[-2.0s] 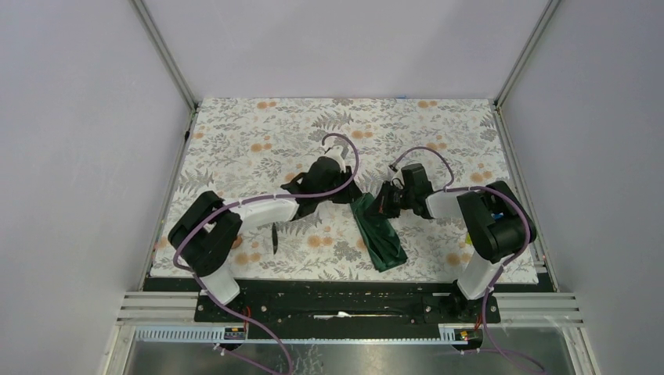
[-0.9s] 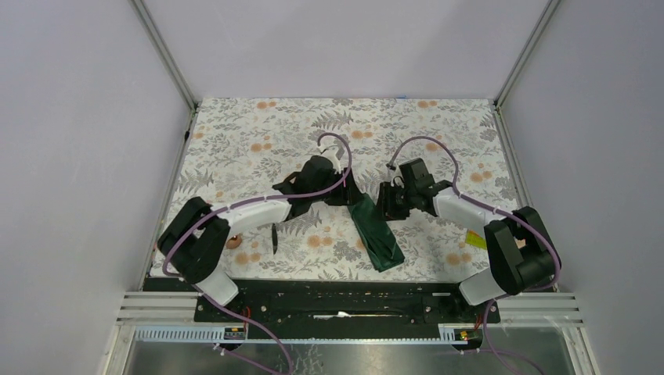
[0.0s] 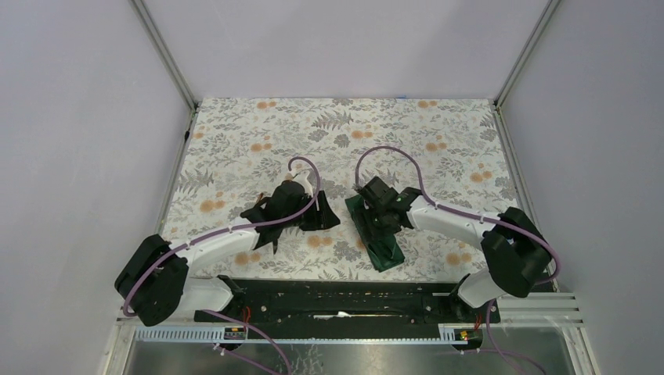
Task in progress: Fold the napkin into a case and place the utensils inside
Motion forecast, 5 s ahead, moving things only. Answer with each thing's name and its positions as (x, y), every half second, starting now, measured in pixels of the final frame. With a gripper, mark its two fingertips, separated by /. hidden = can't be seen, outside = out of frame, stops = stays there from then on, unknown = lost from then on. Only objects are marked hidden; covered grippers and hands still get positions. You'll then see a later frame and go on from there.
dark green napkin: (376, 233) (376, 233) (375, 232) (360, 227) (345, 223) (340, 221) (341, 222) (344, 219) stops
robot's left gripper: (326, 221)/(339, 221) (323, 225)/(336, 224) (321, 222)/(334, 221) (305, 214)/(320, 212) (288, 211)/(303, 207) (316, 217)/(330, 214) (338, 195)/(341, 194) (343, 191)/(350, 189) (331, 183)/(338, 180) (328, 182)/(338, 179) (314, 171)/(333, 165)
robot's right gripper: (365, 242)/(382, 235) (360, 249)/(375, 240) (366, 242)/(368, 241) (345, 240)/(345, 240) (324, 232)/(324, 232) (349, 221)/(356, 225) (351, 228)/(355, 228) (362, 246)/(367, 246) (349, 241)/(356, 241) (371, 240)/(382, 238) (324, 238)/(340, 236)

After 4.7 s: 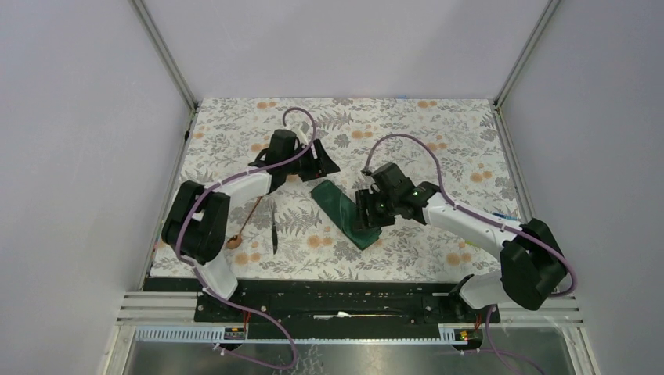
dark green napkin: (347, 214) (347, 214) (372, 213) (405, 219) (412, 215) (425, 208) stops
robot's left gripper: (326, 174)/(339, 169) (311, 184)/(329, 177) (340, 201)/(354, 196) (382, 211)/(397, 207) (364, 248)/(379, 245) (398, 225)/(410, 223) (395, 218)/(405, 219) (408, 222)/(414, 223) (403, 219)/(413, 219) (330, 203)/(350, 203) (233, 208)/(256, 198)
robot's right gripper: (354, 228)/(368, 226) (324, 242)/(342, 242) (388, 214)/(407, 225) (411, 217)/(434, 231) (406, 220)/(428, 233) (413, 219)/(436, 233) (417, 167)/(433, 182) (430, 165)/(439, 183) (438, 159)/(449, 177) (369, 183)/(391, 187) (364, 208)/(385, 209)

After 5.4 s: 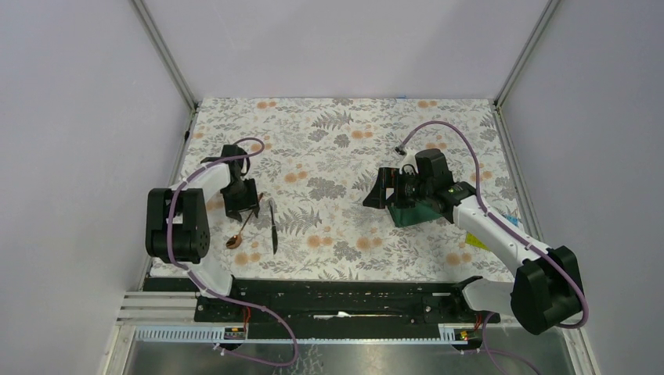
copper spoon: (245, 222) (245, 220) (247, 209) (264, 179) (272, 165) (275, 164) (275, 163) (273, 162) (270, 160) (326, 154) (432, 143)
robot's left gripper: (242, 220)/(256, 216) (247, 221)/(249, 220) (241, 198)/(241, 198) (271, 178)/(271, 178) (272, 162)/(272, 162) (274, 162)/(274, 162) (274, 162)/(274, 162) (273, 161)/(273, 161) (271, 160)/(271, 160) (277, 172)/(263, 151) (320, 187)/(329, 169)
robot's right gripper: (364, 203)/(384, 202) (364, 204)/(384, 203) (356, 213)/(377, 211) (313, 220)/(333, 204) (281, 177)/(299, 163) (275, 159)/(288, 150) (277, 156)/(290, 149) (286, 161)/(297, 154) (289, 157)/(297, 152) (306, 153)/(306, 153) (458, 128)/(458, 128)

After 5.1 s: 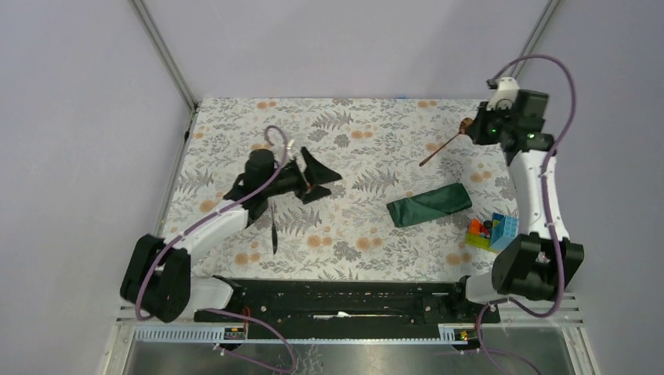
copper spoon: (447, 142) (459, 164) (460, 177) (458, 184) (453, 186) (445, 188) (436, 193) (430, 197) stops
robot's left gripper: (331, 191)/(341, 176) (380, 234)/(389, 229) (388, 232)/(394, 226) (391, 228)/(396, 222) (393, 227)/(397, 222) (395, 224)/(399, 220) (396, 224)/(399, 219) (396, 223)/(400, 219) (396, 224)/(400, 219) (396, 224)/(399, 220) (391, 227)/(395, 223)
robot's right gripper: (466, 130)/(466, 130) (480, 165)/(480, 165) (482, 171)/(482, 171) (481, 175)/(481, 175) (475, 180)/(475, 180) (468, 183)/(468, 183) (454, 194)/(454, 194) (449, 194)/(449, 194) (445, 195)/(445, 195) stops

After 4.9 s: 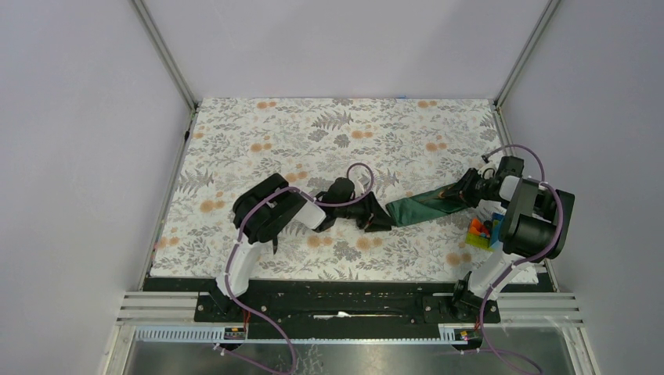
dark metal knife: (274, 227) (274, 227) (274, 227) (274, 227) (274, 227) (275, 227) (280, 225) (293, 231) stops
robot's left gripper: (392, 227)/(396, 223) (389, 227)/(393, 224) (383, 224)/(387, 222) (283, 197)/(305, 192) (262, 223)/(276, 217) (266, 220)/(277, 216) (275, 217)/(275, 217) (285, 223)/(285, 223) (276, 233)/(295, 214) (286, 223)/(300, 209) (286, 230)/(293, 223)
robot's right gripper: (442, 194)/(445, 197) (443, 191)/(449, 196) (453, 187)/(461, 191) (360, 190)/(380, 181) (346, 202)/(366, 200) (363, 201)/(385, 199) (363, 205)/(385, 203) (346, 224)/(366, 224) (332, 229)/(351, 229) stops

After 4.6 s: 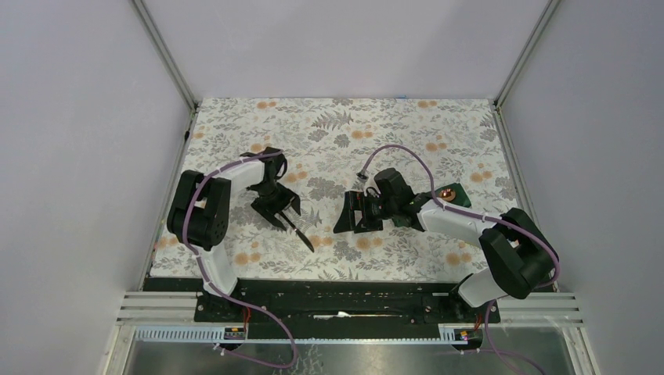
dark metal knife: (295, 230) (295, 231) (295, 233) (298, 230) (300, 227) (312, 247) (322, 260) (329, 252) (332, 210) (335, 194) (338, 192)
robot's left gripper: (285, 229)/(298, 215) (289, 228)/(291, 226) (289, 228)/(289, 228) (291, 224)/(291, 224) (293, 222)/(293, 222) (287, 216)/(310, 202) (318, 249)/(326, 257) (323, 263)/(324, 264) (323, 225)/(323, 225) (338, 203)/(338, 203) (338, 202)/(338, 202)
robot's right gripper: (334, 230)/(353, 230) (335, 231)/(353, 231) (331, 234)/(350, 233) (315, 244)/(331, 241) (304, 236)/(306, 235) (323, 254)/(323, 254) (341, 269)/(341, 269) (344, 259)/(344, 259) (346, 206)/(367, 207) (342, 178)/(354, 191) (346, 174)/(353, 183)

